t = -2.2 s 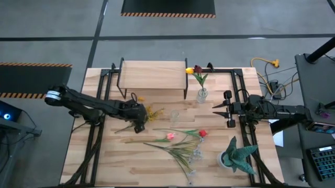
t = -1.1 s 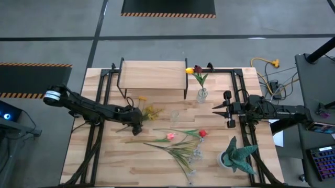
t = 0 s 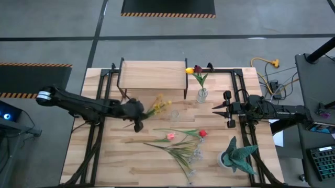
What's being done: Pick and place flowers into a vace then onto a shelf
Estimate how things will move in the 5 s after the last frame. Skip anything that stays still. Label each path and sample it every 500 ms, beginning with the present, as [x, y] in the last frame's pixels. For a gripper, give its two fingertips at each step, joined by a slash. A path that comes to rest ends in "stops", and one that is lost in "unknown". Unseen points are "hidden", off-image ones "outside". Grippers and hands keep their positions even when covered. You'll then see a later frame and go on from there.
yellow flower bunch: [154, 110] [160, 96] [162, 93] [164, 90] [169, 94] [173, 98] [175, 100] [175, 102] stops
robot's left gripper: [149, 116]/[149, 116] [156, 103]/[156, 103] [162, 97]/[162, 97] [167, 98]/[167, 98] [174, 103]/[174, 103] [178, 104]/[178, 105] [177, 106]/[178, 107] [175, 99]/[177, 108] [165, 97]/[167, 106] [156, 107]/[157, 117] [163, 123]/[162, 133]

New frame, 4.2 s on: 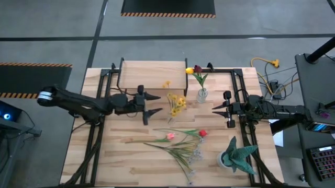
yellow flower bunch: [175, 103] [175, 103] [175, 103] [175, 103] [175, 103] [175, 103] [174, 106] [173, 109] [172, 110] [172, 104] [171, 102]
robot's left gripper: [160, 97]/[162, 107] [157, 114]/[156, 125] [167, 126]/[166, 136] [178, 131]/[177, 141] [184, 134]/[182, 144] [186, 128]/[186, 137] [186, 126]/[187, 135] [186, 134]/[185, 143] [185, 132]/[185, 141] [182, 124]/[181, 134] [181, 135]/[180, 145]

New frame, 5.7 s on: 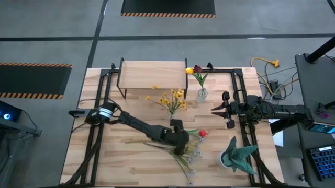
red tulip: [188, 132] [188, 132] [188, 131] [193, 130] [200, 129] [199, 123] [185, 110] [176, 102] [179, 104] [182, 109] [180, 107]
robot's left gripper: [187, 131]/[187, 139] [185, 125]/[186, 133] [185, 127]/[185, 131] [186, 129]/[186, 129] [189, 126]/[189, 126] [197, 119]/[197, 119] [181, 108]/[181, 108] [173, 101]/[173, 101] [176, 103]/[176, 103] [179, 108]/[179, 108] [177, 106]/[178, 107]

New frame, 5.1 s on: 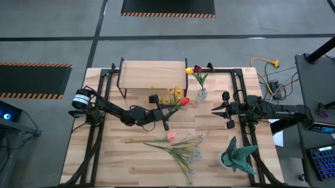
robot's left gripper: [177, 105]/[178, 108] [173, 102]/[177, 110] [171, 116]/[173, 125] [169, 126]/[170, 136] [164, 131]/[165, 139] [164, 135]/[166, 143] [162, 137]/[165, 144] [161, 136]/[163, 142] [159, 137]/[161, 141] [157, 135]/[158, 138] [147, 133]/[151, 142]

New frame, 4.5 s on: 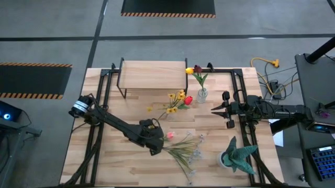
red tulip: [182, 105] [180, 107] [177, 111] stops
robot's left gripper: [157, 135]/[158, 138] [147, 133]/[151, 142] [142, 132]/[147, 142] [159, 136]/[159, 148] [162, 134]/[160, 146] [160, 129]/[159, 141] [142, 131]/[144, 142] [139, 133]/[143, 141] [138, 132]/[142, 141] [142, 133]/[144, 142] [145, 139]/[145, 141]

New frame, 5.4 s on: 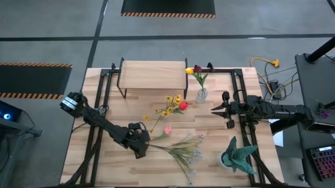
pink tulip: [155, 137] [171, 140] [178, 145] [183, 138] [187, 127] [189, 121] [190, 122] [191, 124] [192, 125] [209, 116] [214, 97]
robot's left gripper: [146, 142]/[146, 142] [158, 142]/[158, 142] [166, 148]/[166, 148] [171, 140]/[171, 140] [177, 124]/[177, 124] [178, 123]/[178, 123] [178, 123]/[178, 123] [178, 123]/[178, 123] [178, 122]/[179, 124] [174, 123]/[176, 133] [159, 128]/[161, 139]
robot's right gripper: [211, 112]/[211, 111] [211, 113]/[211, 111] [216, 121]/[215, 119] [224, 124]/[220, 117] [218, 124]/[213, 114] [202, 126]/[196, 116] [196, 130]/[190, 121] [195, 133]/[189, 126] [192, 130]/[192, 130] [205, 120]/[205, 120] [211, 98]/[211, 98]

